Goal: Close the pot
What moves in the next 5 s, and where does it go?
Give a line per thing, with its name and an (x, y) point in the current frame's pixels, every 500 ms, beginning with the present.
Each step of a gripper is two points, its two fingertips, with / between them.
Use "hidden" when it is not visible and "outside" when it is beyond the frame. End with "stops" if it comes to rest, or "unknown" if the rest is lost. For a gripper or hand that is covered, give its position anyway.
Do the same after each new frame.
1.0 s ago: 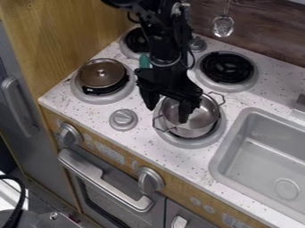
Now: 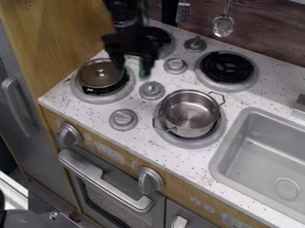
round metal lid: (102, 74) (102, 74) (102, 74) (102, 74) (101, 79) (101, 79) (101, 79) (99, 77) (117, 80) (158, 95) (184, 104)
black robot gripper: (119, 69)/(146, 76) (104, 69)/(130, 75) (94, 73)/(118, 76) (96, 71)/(110, 72) (94, 76)/(106, 77) (94, 78)/(106, 78) (93, 79)/(106, 79) (94, 79)/(102, 80) (112, 81)/(120, 83) (154, 97)/(162, 100) (178, 106)/(188, 109)

